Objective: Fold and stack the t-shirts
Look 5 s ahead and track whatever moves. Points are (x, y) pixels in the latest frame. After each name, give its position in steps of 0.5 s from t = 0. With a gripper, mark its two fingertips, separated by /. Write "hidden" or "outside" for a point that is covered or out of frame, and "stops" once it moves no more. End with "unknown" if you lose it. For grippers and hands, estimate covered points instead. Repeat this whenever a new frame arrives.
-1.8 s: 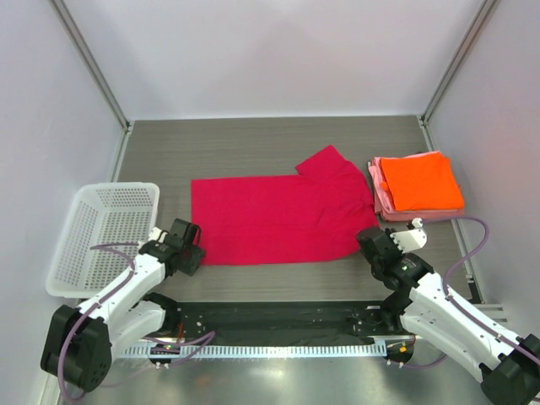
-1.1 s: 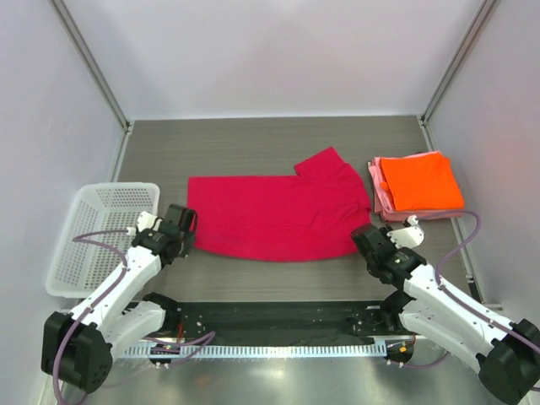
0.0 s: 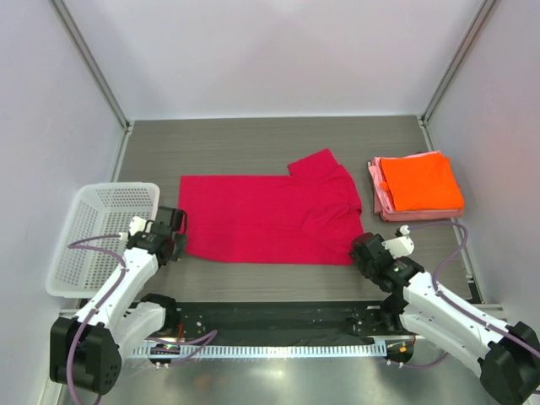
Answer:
red t-shirt: (273, 214) (274, 214) (274, 214) (273, 205) (271, 198) (270, 202) (273, 171) (277, 130) (273, 130) (283, 130) (274, 104)
robot's left gripper: (181, 246)/(181, 246) (181, 246)/(181, 246) (181, 246)/(181, 246) (182, 242)/(182, 242) (160, 171)/(160, 171) (169, 205)/(169, 205) (169, 152)/(169, 152) (169, 96)/(169, 96) (160, 103)/(160, 103) (168, 102)/(168, 102) (164, 78)/(164, 78)
robot's right gripper: (352, 252)/(359, 261) (344, 252)/(354, 263) (345, 254)/(352, 263) (357, 235)/(357, 235) (361, 157)/(362, 157) (360, 210)/(360, 210) (353, 141)/(353, 141) (370, 79)/(370, 79) (380, 90)/(380, 90) (375, 81)/(375, 81) (375, 62)/(375, 62)

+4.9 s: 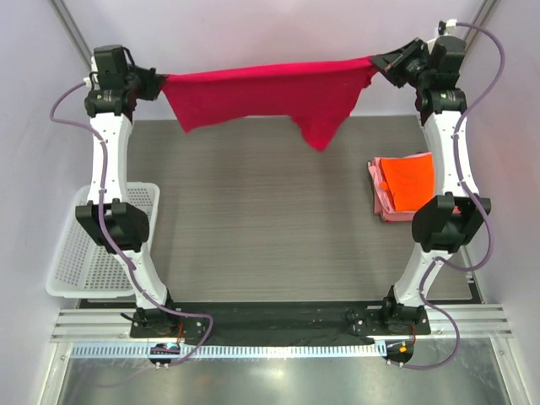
red t-shirt: (274, 95) (272, 140) (273, 162) (272, 171) (271, 172) (270, 173) (269, 173) (268, 174) (271, 177) (275, 183) (276, 185)
robot's left gripper: (164, 77)/(164, 77) (183, 156)/(183, 156) (183, 187)/(183, 187) (183, 197)/(183, 197) (182, 198)/(182, 198) (177, 197)/(177, 197) (177, 196)/(177, 196) (177, 198)/(177, 198) (178, 196)/(178, 196) (180, 207)/(181, 204) (169, 222)/(180, 202)
robot's right gripper: (374, 60)/(374, 60) (353, 148)/(353, 148) (352, 189)/(352, 190) (352, 198)/(361, 208) (346, 207)/(356, 217) (361, 206)/(365, 211) (361, 203)/(368, 210) (353, 206)/(363, 214) (359, 208)/(359, 208) (367, 217)/(367, 217) (362, 212)/(374, 220)

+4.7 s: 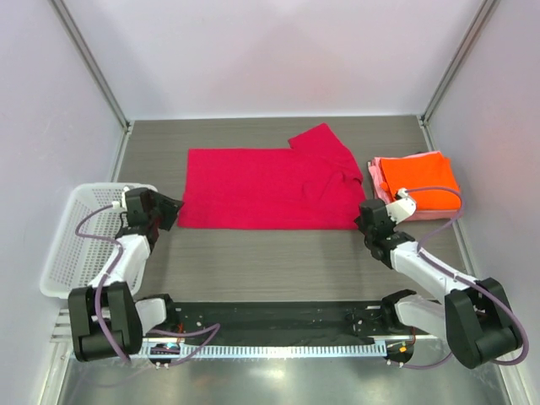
robot's left gripper: (176, 214)/(181, 203) (165, 211)/(180, 188) (174, 181)/(190, 160) (177, 157)/(193, 139) (179, 154)/(195, 138) (181, 152)/(197, 138) (184, 150)/(199, 137) (186, 152)/(198, 143) (193, 153)/(193, 153) (195, 152)/(195, 152) (200, 148)/(200, 148)
robot's right gripper: (364, 216)/(372, 223) (359, 192)/(371, 200) (346, 139)/(361, 146) (328, 124)/(342, 129) (321, 124)/(335, 128) (318, 127)/(325, 129) (323, 129)/(323, 129) (324, 128)/(324, 128) (324, 128)/(324, 128) (331, 132)/(331, 132) (335, 125)/(335, 125)

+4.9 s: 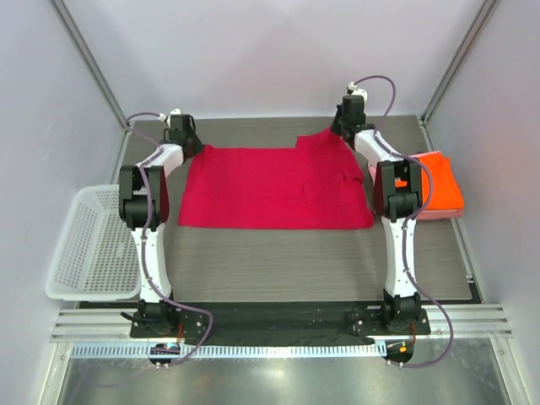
red t-shirt: (277, 185) (276, 186) (275, 188) (274, 191) (274, 195) (274, 198) (275, 201) stops
robot's left gripper: (200, 148)/(200, 148) (197, 151)/(197, 151) (194, 156)/(194, 156) (191, 154)/(191, 154) (185, 161)/(185, 161) (187, 164)/(187, 164) (186, 170)/(186, 170) (176, 180)/(188, 172) (161, 176)/(177, 156) (174, 188)/(191, 170) (202, 178)/(225, 167)
robot's right gripper: (335, 127)/(335, 127) (337, 128)/(337, 128) (341, 140)/(341, 140) (343, 157)/(343, 157) (351, 161)/(351, 161) (355, 182)/(355, 182) (358, 193)/(358, 193) (358, 204)/(365, 207) (342, 194)/(351, 197) (318, 190)/(325, 192) (311, 188)/(322, 190)

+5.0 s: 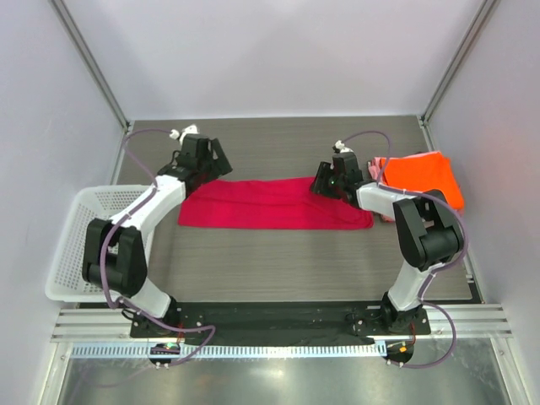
robot's left gripper: (206, 177)/(229, 166) (256, 182)/(280, 183) (275, 184)/(296, 184) (282, 188)/(300, 187) (282, 188)/(299, 187) (289, 187)/(308, 186) (300, 188)/(318, 186) (304, 188)/(321, 185) (305, 188)/(321, 184) (305, 188)/(321, 183) (289, 193)/(312, 187)
robot's right gripper: (311, 188)/(322, 191) (307, 199)/(312, 201) (308, 186)/(314, 187) (302, 200)/(305, 201) (308, 208)/(312, 208) (317, 190)/(321, 191) (315, 201)/(319, 202) (311, 221)/(315, 222) (328, 211)/(331, 212) (338, 232)/(341, 233) (336, 226)/(348, 230)

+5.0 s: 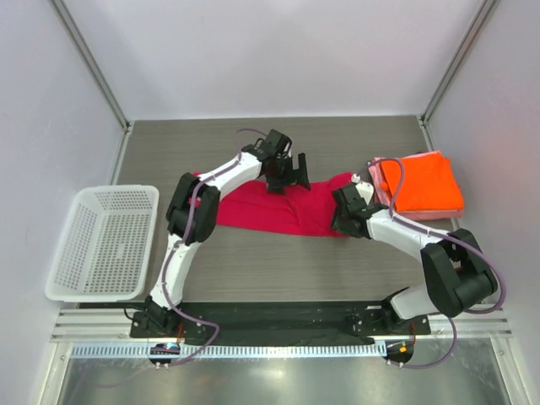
red t-shirt: (275, 205) (273, 197) (270, 187) (270, 184) (274, 185) (291, 206) (285, 198) stops
robot's left gripper: (286, 193)/(310, 188) (227, 194)/(252, 185) (200, 211)/(225, 198) (209, 231)/(235, 221) (239, 241)/(265, 234) (301, 283)/(331, 284) (284, 232)/(312, 228) (240, 229)/(264, 220) (239, 259)/(254, 253) (248, 263)/(258, 259) (259, 262)/(259, 262)
robot's right gripper: (336, 226)/(348, 230) (338, 195)/(351, 201) (317, 163)/(337, 171) (301, 179)/(319, 185) (307, 177)/(325, 185) (315, 154)/(328, 161) (303, 138)/(311, 143) (307, 156)/(323, 162) (294, 213)/(306, 214) (273, 245)/(284, 244) (268, 251)/(279, 249)

